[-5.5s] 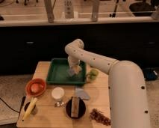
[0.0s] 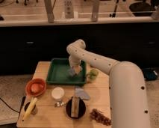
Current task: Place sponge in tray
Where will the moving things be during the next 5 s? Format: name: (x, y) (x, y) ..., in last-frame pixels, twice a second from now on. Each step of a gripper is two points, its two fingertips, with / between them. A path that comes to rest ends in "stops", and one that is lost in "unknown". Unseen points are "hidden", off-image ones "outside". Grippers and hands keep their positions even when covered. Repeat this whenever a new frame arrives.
blue-gray sponge: (73, 72) (73, 72) (73, 72) (73, 72) (72, 72) (72, 72) (71, 71) (75, 78) stops
robot's right gripper: (74, 71)/(73, 70) (74, 71)/(73, 70) (74, 71)/(73, 70) (75, 72)/(73, 69) (75, 72)/(73, 69) (77, 74)/(70, 67) (78, 75)/(68, 66) (78, 75)/(67, 66) stops

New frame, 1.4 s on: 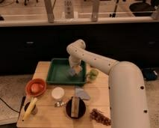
blue-gray sponge: (73, 72) (73, 72) (72, 72) (71, 71) (74, 76) (75, 77) stops
robot's right gripper: (75, 72)/(73, 69) (75, 72)/(73, 69) (76, 74)/(71, 68) (78, 75)/(68, 65) (78, 75)/(67, 66) stops

